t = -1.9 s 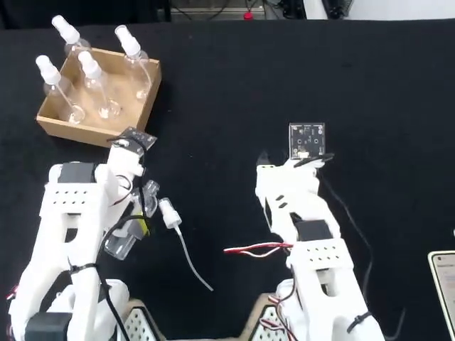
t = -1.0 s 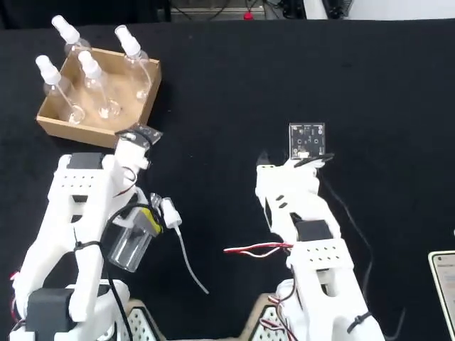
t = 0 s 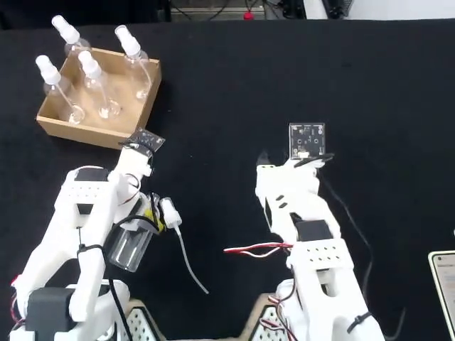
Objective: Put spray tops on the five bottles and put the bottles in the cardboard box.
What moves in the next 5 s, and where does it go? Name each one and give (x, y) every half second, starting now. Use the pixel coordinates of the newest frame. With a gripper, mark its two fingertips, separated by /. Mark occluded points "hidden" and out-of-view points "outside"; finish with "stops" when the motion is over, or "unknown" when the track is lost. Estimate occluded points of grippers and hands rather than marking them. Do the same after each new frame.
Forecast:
clear plastic bottle: (137, 235) (129, 232) (120, 229) (110, 227) (100, 225) (92, 221) (90, 220) (109, 217) (143, 194) (181, 166) (189, 170)
white spray top with tube: (178, 232) (178, 232) (178, 232) (178, 232) (178, 232) (178, 232) (179, 232) (209, 208) (236, 142) (259, 67) (226, 58)
left gripper: (135, 217)/(163, 230) (128, 214)/(157, 228) (120, 212)/(151, 225) (104, 205)/(137, 211) (89, 197)/(123, 197) (77, 193)/(111, 187) (75, 192)/(109, 185) (98, 186)/(134, 186) (134, 166)/(172, 172) (173, 143)/(211, 154) (183, 145)/(219, 157)
right gripper: (264, 151)/(282, 151) (264, 151)/(282, 151) (264, 151)/(282, 151) (224, 178)/(242, 173) (184, 205)/(201, 195) (164, 224)/(183, 211) (166, 225)/(181, 216) (198, 197)/(214, 191) (228, 127)/(251, 126) (255, 47)/(287, 52) (218, 40)/(246, 38)

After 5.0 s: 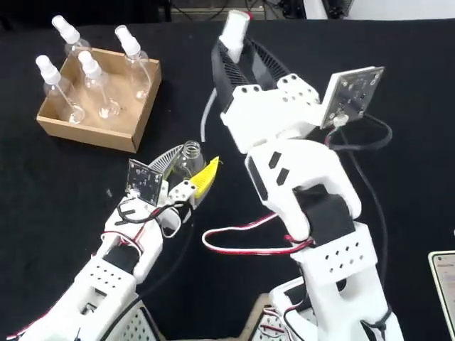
white spray top with tube: (226, 58) (210, 58) (209, 62) (207, 68) (205, 68) (198, 66) (198, 74) (201, 85) (188, 119) (183, 139) (183, 143)
right gripper: (218, 40)/(246, 38) (203, 41)/(230, 37) (202, 45)/(229, 40) (200, 50)/(227, 46) (198, 50)/(225, 47) (191, 47)/(217, 45) (192, 56)/(218, 54) (195, 68)/(220, 65) (181, 107)/(205, 100) (173, 131)/(194, 120) (178, 137)/(202, 123)

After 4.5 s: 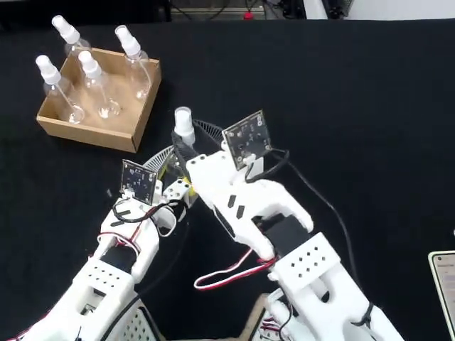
clear plastic bottle: (183, 170) (183, 170) (183, 170) (183, 170) (174, 166) (138, 144) (114, 111) (115, 92) (113, 95) (113, 98) (116, 102)
white spray top with tube: (183, 139) (183, 143) (183, 146) (183, 148) (174, 143) (133, 122) (106, 90) (108, 71) (107, 74) (107, 78) (111, 82)
left gripper: (176, 145)/(211, 155) (176, 145)/(211, 155) (176, 145)/(211, 155) (176, 145)/(210, 155) (165, 141)/(200, 149) (122, 120)/(163, 119) (94, 88)/(137, 82) (97, 71)/(136, 65) (96, 75)/(132, 69) (96, 79)/(131, 73) (100, 84)/(134, 78)
right gripper: (173, 131)/(194, 120) (178, 137)/(202, 123) (182, 143)/(210, 126) (192, 148)/(212, 135) (216, 134)/(224, 129) (221, 129)/(229, 125) (218, 132)/(225, 129) (212, 134)/(219, 131) stops

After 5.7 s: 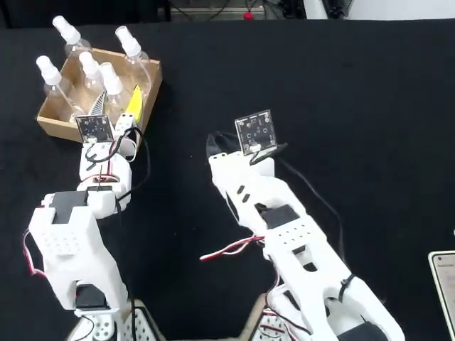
clear plastic bottle: (120, 108) (120, 108) (120, 110) (121, 109) (121, 110) (122, 110) (123, 113) stops
white spray top with tube: (115, 88) (115, 88) (116, 91) (117, 90) (117, 90) (117, 91) (119, 94) (121, 98) (116, 98) stops
left gripper: (105, 90)/(138, 86) (105, 90)/(138, 86) (106, 93)/(138, 88) (107, 92)/(139, 87) (108, 92)/(140, 87) (108, 92)/(142, 87) (109, 95)/(151, 92) (111, 98)/(161, 98) (103, 98)/(150, 97) (99, 111)/(146, 109) (97, 133)/(128, 131)

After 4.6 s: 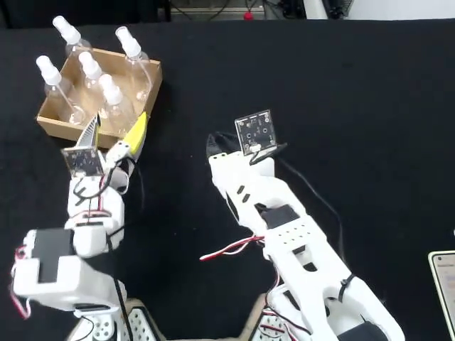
left gripper: (98, 114)/(146, 112) (97, 138)/(123, 136) (96, 163)/(101, 161) (96, 176)/(101, 174) (97, 185)/(102, 183) (116, 205)/(121, 203) (117, 206)/(122, 205) (117, 206)/(122, 205) (117, 206)/(122, 205) (110, 194)/(114, 197) (108, 190)/(112, 195)
right gripper: (210, 134)/(217, 131) (210, 134)/(217, 131) (210, 134)/(217, 131) (210, 134)/(217, 131) (212, 133)/(219, 130) (225, 132)/(232, 130) (249, 162)/(256, 159) (260, 192)/(267, 190) (271, 223)/(278, 221) (277, 234)/(284, 232) (279, 234)/(285, 232)

